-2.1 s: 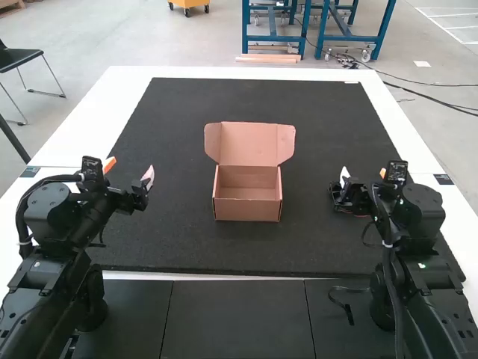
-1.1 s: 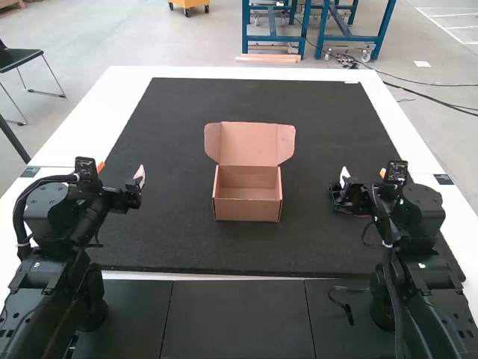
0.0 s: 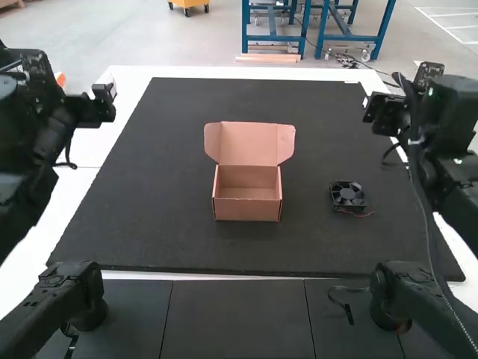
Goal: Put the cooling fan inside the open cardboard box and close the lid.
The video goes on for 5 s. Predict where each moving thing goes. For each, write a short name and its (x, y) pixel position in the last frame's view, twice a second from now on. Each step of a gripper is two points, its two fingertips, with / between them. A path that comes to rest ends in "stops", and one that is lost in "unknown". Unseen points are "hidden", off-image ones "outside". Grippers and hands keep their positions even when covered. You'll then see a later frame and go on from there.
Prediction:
robot's left gripper: (67, 84)/(111, 82) (133, 100)/(166, 103) (172, 133)/(202, 143) (160, 134)/(191, 145) (160, 135)/(191, 147) (160, 134)/(191, 145) (160, 134)/(191, 145) (160, 134)/(191, 145) (161, 131)/(192, 142) (160, 133)/(191, 145) (156, 147)/(187, 159)
robot's right gripper: (370, 98)/(411, 102) (362, 110)/(400, 112) (368, 137)/(404, 139) (370, 169)/(404, 172) (363, 189)/(395, 192) (362, 186)/(393, 188) (361, 190)/(391, 192) (361, 193)/(391, 195) (362, 199)/(390, 201) (368, 200)/(368, 200) (364, 192)/(364, 192)

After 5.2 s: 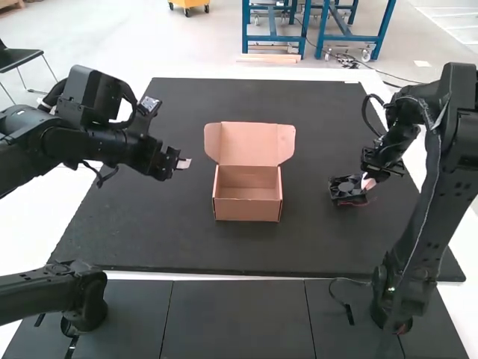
black cooling fan: (347, 189) (348, 175) (342, 178) (306, 183) (258, 179) (247, 177) (244, 178) (242, 179) (245, 179) (248, 179) (249, 181)
robot's right gripper: (364, 187)/(364, 187) (368, 173)/(368, 173) (364, 178)/(364, 178) (330, 185)/(330, 185) (283, 180)/(283, 180) (270, 179)/(270, 179) (261, 182)/(261, 182) (264, 180)/(264, 180) (269, 177)/(269, 177) (267, 178)/(267, 178) (267, 181)/(267, 181)

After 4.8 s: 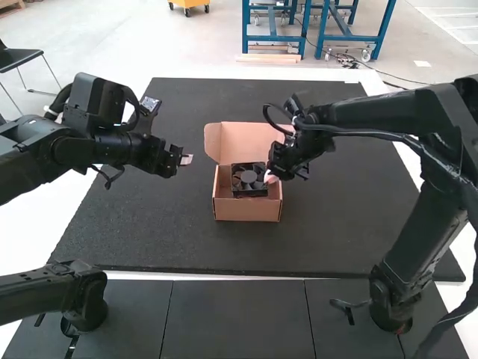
black cooling fan: (249, 179) (247, 182) (250, 197) stops
robot's left gripper: (155, 147)/(187, 158) (153, 146)/(185, 157) (153, 145)/(185, 156) (148, 139)/(181, 147) (151, 141)/(183, 147) (160, 137)/(191, 143) (164, 135)/(194, 141) (167, 134)/(197, 139) (170, 131)/(199, 137) stops
robot's right gripper: (267, 180)/(267, 180) (265, 183)/(265, 183) (257, 173)/(266, 177) (250, 151)/(273, 156) (276, 141)/(305, 139) (294, 133)/(323, 133) (289, 137)/(317, 137) (286, 129)/(308, 130) (290, 131)/(304, 132) (294, 133)/(298, 134) (293, 132)/(293, 132)

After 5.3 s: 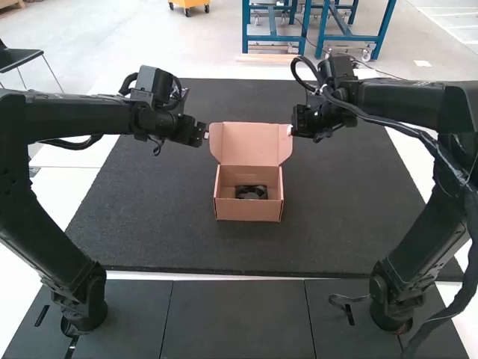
robot's left gripper: (174, 129)/(204, 135) (175, 130)/(205, 136) (180, 134)/(210, 140) (183, 138)/(212, 144) (181, 138)/(211, 144) (181, 141)/(211, 147) (180, 147)/(210, 154) (190, 150)/(219, 157) (186, 158)/(215, 165) (185, 160)/(214, 167) (179, 159)/(208, 167)
robot's right gripper: (289, 132)/(289, 132) (281, 134)/(281, 134) (278, 138)/(278, 138) (275, 146)/(275, 146) (276, 149)/(276, 149) (278, 152)/(278, 152) (281, 163)/(281, 163) (283, 171)/(283, 171) (284, 178)/(284, 178) (285, 185)/(285, 185) (285, 186)/(285, 186)

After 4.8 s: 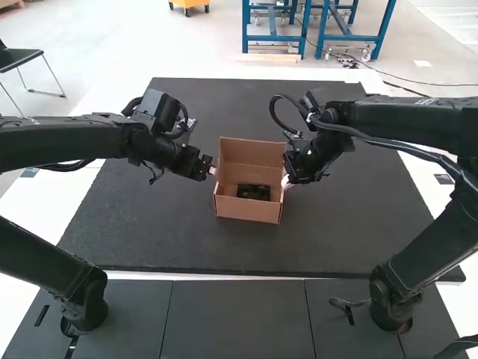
brown cardboard box: (250, 180) (251, 181) (252, 182) (252, 182) (252, 182) (252, 186) (252, 190) stops
robot's left gripper: (182, 164)/(212, 171) (172, 153)/(202, 159) (176, 129)/(207, 135) (194, 122)/(224, 129) (202, 124)/(232, 131) (199, 141)/(228, 148) (196, 154)/(225, 162) (195, 165)/(223, 174) (199, 175)/(226, 183) (193, 169)/(221, 178) (162, 133)/(194, 138)
robot's right gripper: (285, 186)/(285, 186) (287, 195)/(287, 195) (270, 169)/(296, 165) (289, 152)/(317, 143) (304, 167)/(334, 158) (306, 167)/(336, 157) (305, 165)/(335, 156) (305, 166)/(335, 157) (305, 167)/(335, 157) (305, 167)/(335, 157) (305, 137)/(338, 131)

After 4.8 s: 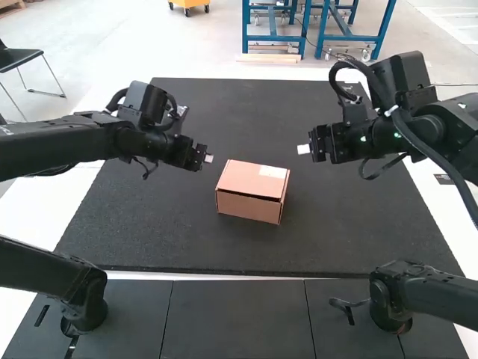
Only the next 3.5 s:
robot's left gripper: (177, 150)/(207, 157) (149, 130)/(181, 136) (126, 130)/(159, 136) (110, 137)/(145, 144) (123, 163)/(157, 172) (121, 167)/(156, 177) stops
robot's right gripper: (302, 148)/(334, 141) (324, 113)/(359, 114) (346, 125)/(383, 126) (351, 149)/(388, 149) (351, 171)/(386, 174) stops

